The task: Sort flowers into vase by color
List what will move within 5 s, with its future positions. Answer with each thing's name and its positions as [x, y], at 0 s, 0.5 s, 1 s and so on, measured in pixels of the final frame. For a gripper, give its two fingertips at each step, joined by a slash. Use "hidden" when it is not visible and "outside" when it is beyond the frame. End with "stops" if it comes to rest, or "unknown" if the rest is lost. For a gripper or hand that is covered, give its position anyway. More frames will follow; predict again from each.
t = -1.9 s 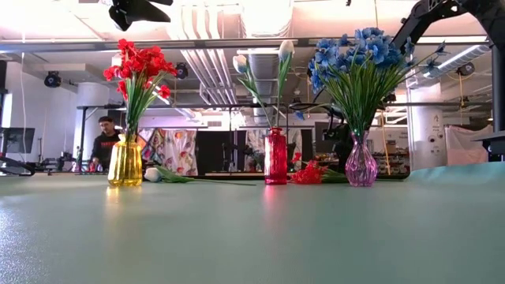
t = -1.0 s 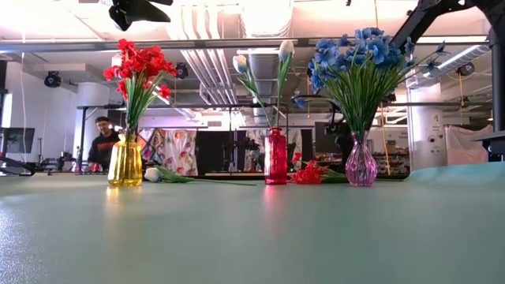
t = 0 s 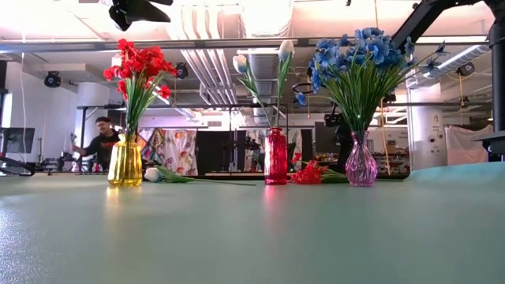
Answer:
red flower bunch: [330, 174] [330, 174] [330, 174] [329, 174] [330, 174] [333, 173] [332, 163] [322, 120] [322, 64] [323, 8] hidden
robot's left gripper: [170, 18]/[170, 4] [170, 18]/[170, 4] [176, 27]/[177, 15] [176, 28]/[177, 16] [176, 28]/[177, 16] [176, 29]/[177, 18] [176, 29]/[177, 18] [177, 27]/[179, 15] [187, 17]/[188, 5] outside outside
robot's right gripper: [340, 164]/[341, 164] [340, 171]/[342, 170] [341, 177]/[343, 177] [346, 175]/[346, 175] [346, 170]/[343, 170] [350, 183]/[348, 182] [349, 181]/[349, 181] [332, 133]/[332, 133] [317, 53]/[317, 53] outside outside

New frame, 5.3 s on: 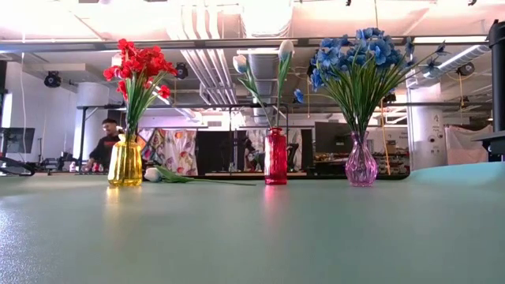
red flower bunch: hidden hidden [256, 9] hidden [181, 6] [157, 7] [117, 8] [99, 10] [99, 13] [103, 19] [107, 24]
robot's left gripper: outside outside outside outside outside outside outside [112, 15]/[112, 15] [111, 36]/[111, 36] [113, 58]/[113, 58] [118, 64]/[118, 64]

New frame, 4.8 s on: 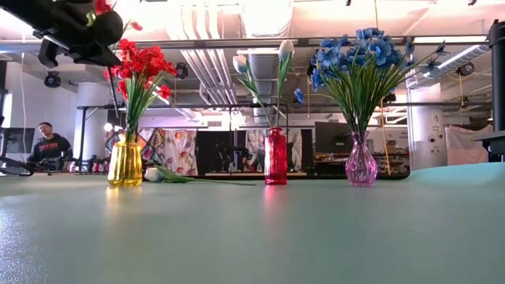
red flower bunch: [107, 24] [112, 26] [120, 28] [121, 33] [120, 41] [119, 43] [119, 45] [120, 50] [120, 52] [123, 54] [128, 63]
robot's left gripper: [119, 65]/[119, 65] [122, 66]/[122, 66] [132, 68]/[132, 68] [133, 73]/[133, 73] [130, 85]/[130, 85] [130, 86]/[130, 86] [132, 90]/[132, 90] [127, 94]/[135, 93] [123, 95]/[136, 92] [129, 93]/[131, 92] [131, 102]/[132, 102]

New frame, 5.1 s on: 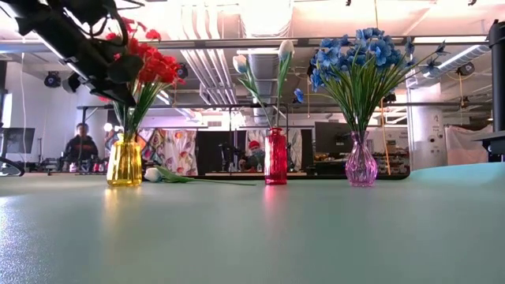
red flower bunch: [129, 66] [132, 73] [133, 79] [128, 85] [125, 87] stops
robot's left gripper: [131, 104]/[132, 104] [129, 113]/[130, 113] [127, 111]/[136, 111] [114, 100]/[128, 100] [92, 94]/[106, 92] [85, 68]/[97, 60] [142, 20]/[146, 5] [174, 24]/[181, 9] outside [210, 11]/[207, 5] [209, 101]/[195, 108]

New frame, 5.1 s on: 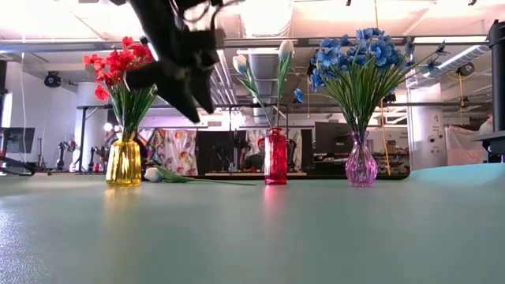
robot's left gripper: [210, 111]/[197, 119] [224, 142]/[215, 152] [220, 167]/[212, 177] [222, 166]/[217, 174] [209, 172]/[204, 180] [217, 169]/[214, 176] [220, 167]/[215, 175] [218, 168]/[213, 175] [217, 172]/[211, 179] [217, 172]/[213, 178] [217, 168]/[215, 172]

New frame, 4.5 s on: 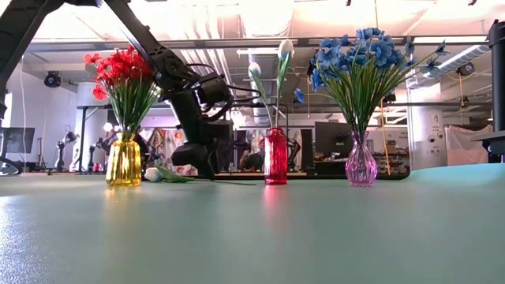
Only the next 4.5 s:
robot's left gripper: [217, 172]/[213, 178] [217, 168]/[215, 172] [222, 99]/[221, 101] [212, 64]/[211, 63] [207, 104]/[207, 105] [213, 95]/[213, 96] [199, 74]/[199, 73] [193, 75]/[193, 73] [186, 73]/[185, 71] [188, 72]/[188, 71]
robot's right gripper: outside outside outside outside outside outside outside outside outside outside/[283, 9]

